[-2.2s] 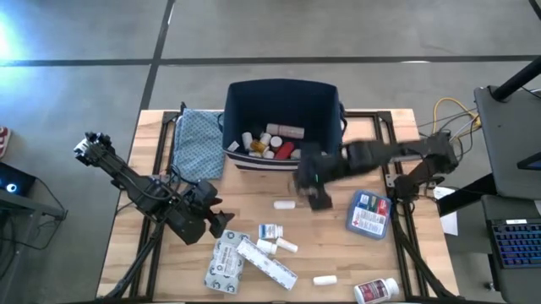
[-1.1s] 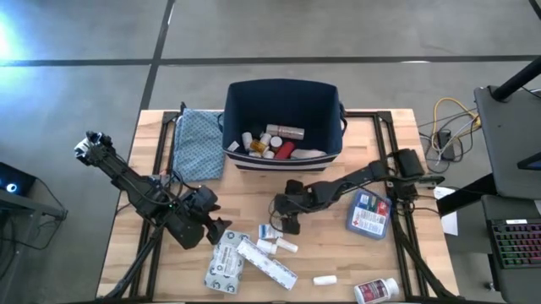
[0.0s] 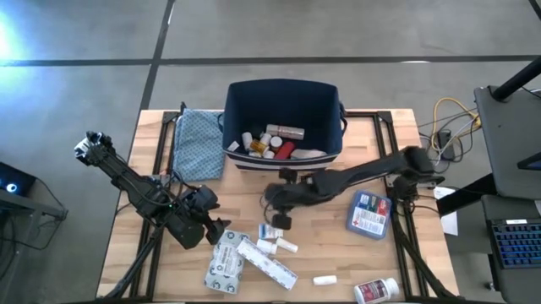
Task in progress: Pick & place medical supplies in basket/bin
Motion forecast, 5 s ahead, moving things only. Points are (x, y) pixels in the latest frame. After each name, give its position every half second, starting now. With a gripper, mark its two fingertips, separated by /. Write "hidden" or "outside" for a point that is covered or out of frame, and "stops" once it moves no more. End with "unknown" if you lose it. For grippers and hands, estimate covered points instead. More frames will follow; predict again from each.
small white roll: hidden (281, 111) (296, 133) (296, 136) (296, 139) stops
slim white tube: (287, 245) (287, 245) (287, 245) (287, 245) (287, 245) (287, 245) hidden hidden hidden hidden (292, 129)
robot's left gripper: (220, 207)/(231, 221) (222, 204)/(232, 218) (223, 203)/(234, 216) (223, 200)/(235, 212) (224, 198)/(235, 213) (223, 204)/(231, 222) (217, 202)/(225, 220) (210, 198)/(217, 215) (206, 189)/(213, 206) (207, 186)/(214, 203) (209, 186)/(217, 202)
robot's right gripper: (269, 200)/(270, 198) (276, 112)/(278, 110) (282, 121)/(286, 114) (279, 146)/(280, 126) (308, 218)/(304, 200) (293, 253)/(294, 236) (284, 252)/(287, 237) (287, 251)/(290, 235) (294, 239)/(296, 233) (286, 159)/(289, 156) (279, 126)/(287, 118)

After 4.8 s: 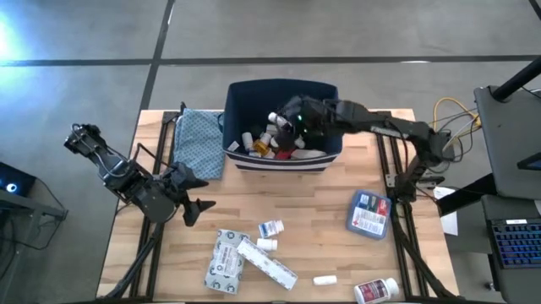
slim white tube: (279, 121) (298, 133) hidden (312, 144) stops
white bottle with blue label: (270, 228) (270, 228) (270, 228) (270, 228) hidden hidden hidden hidden hidden (245, 151) (292, 133)
robot's right gripper: (282, 129)/(288, 124) (272, 125)/(280, 109) (270, 182)/(274, 163) (282, 245)/(275, 228) (282, 250)/(275, 233) (277, 237)/(273, 221) (271, 235)/(267, 219) (268, 235)/(265, 219) (265, 227)/(265, 216) (245, 157)/(251, 143) (277, 122)/(288, 109)

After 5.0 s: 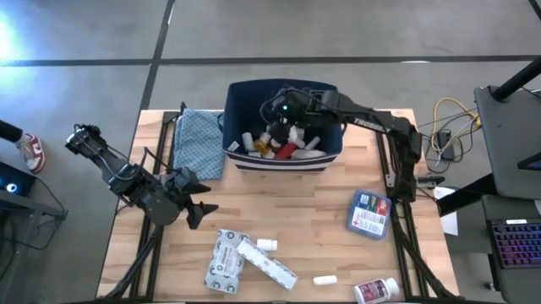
white bottle with blue label: (292, 133) hidden hidden hidden (312, 133) stops
small white roll: (325, 279) (325, 279) (325, 279) (325, 279) (325, 279) hidden hidden hidden (286, 174) (283, 125) (287, 125)
robot's left gripper: (211, 190)/(219, 206) (211, 191)/(219, 206) (211, 191)/(219, 206) (212, 190)/(219, 206) (212, 202)/(218, 218) (213, 211)/(219, 227) (213, 211)/(218, 227) (213, 211)/(219, 227) (213, 211)/(219, 227) (215, 209)/(221, 225) (215, 205)/(223, 220)
robot's right gripper: (277, 122)/(288, 109) (268, 133)/(278, 114) (274, 166)/(278, 144) (322, 226)/(328, 204) (303, 265)/(302, 242) (325, 290)/(321, 267) (324, 287)/(324, 269) (316, 267)/(316, 264) (279, 181)/(281, 179) (278, 130)/(285, 123) (307, 177)/(307, 158)

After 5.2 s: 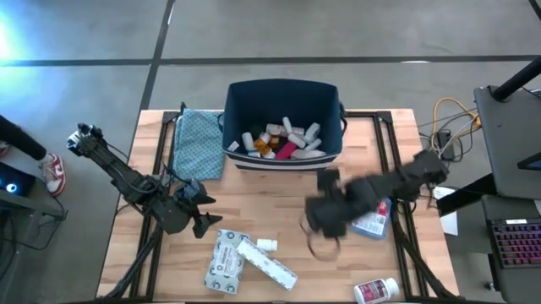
large white bottle with maroon label: (376, 291) (376, 291) (376, 291) (377, 285) hidden (386, 281) hidden (381, 274) (370, 272) (369, 270) hidden
robot's right gripper: (320, 211)/(318, 192) (369, 282)/(364, 259) outside/(368, 287) (376, 300)/(373, 276) (363, 291)/(360, 268) (363, 286)/(363, 268) (370, 288)/(370, 265) (391, 286)/(388, 264) (376, 289)/(375, 267) (357, 279)/(363, 260) (350, 265)/(354, 252)

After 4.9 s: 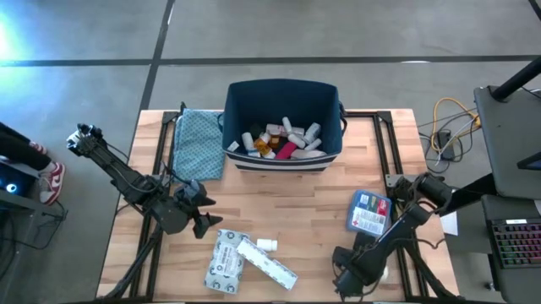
large white bottle with maroon label: (369, 269) (303, 169) (296, 132) (292, 113) (297, 127) (303, 142) stops
long white packet: (267, 263) (267, 263) (267, 263) (267, 263) (267, 263) (267, 263) (268, 264) (270, 258) (272, 245) (273, 238) (273, 236)
robot's right gripper: (353, 268)/(357, 255) (305, 220)/(313, 207) (280, 123)/(292, 113) (287, 118)/(297, 104) (278, 141)/(288, 118) (286, 235)/(280, 211) (269, 254)/(267, 231) (268, 252)/(270, 230) (269, 229)/(275, 209) (291, 214)/(306, 199) (315, 211)/(331, 202)

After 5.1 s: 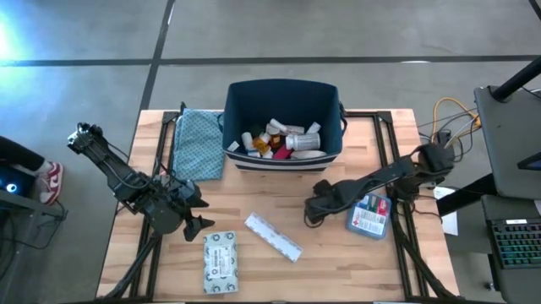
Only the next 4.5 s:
small white roll: (279, 126) (279, 126) (279, 126) hidden (277, 135) stops
small plain white bottle: hidden (294, 203) (282, 128) (273, 127) (265, 119) stops
robot's left gripper: (209, 206)/(215, 222) (209, 206)/(215, 222) (209, 207)/(216, 223) (201, 210)/(212, 221) (199, 240)/(212, 250) (200, 256)/(216, 259) (208, 259)/(223, 263) (207, 255)/(223, 260) (211, 254)/(225, 262) (210, 265)/(222, 275)
robot's right gripper: (317, 210)/(331, 202) (305, 211)/(311, 205) (278, 142)/(287, 134) (283, 121)/(297, 108) (273, 169)/(284, 153) (287, 218)/(296, 201) (285, 251)/(290, 233) (269, 272)/(277, 257) (252, 270)/(264, 259) (233, 266)/(247, 262)

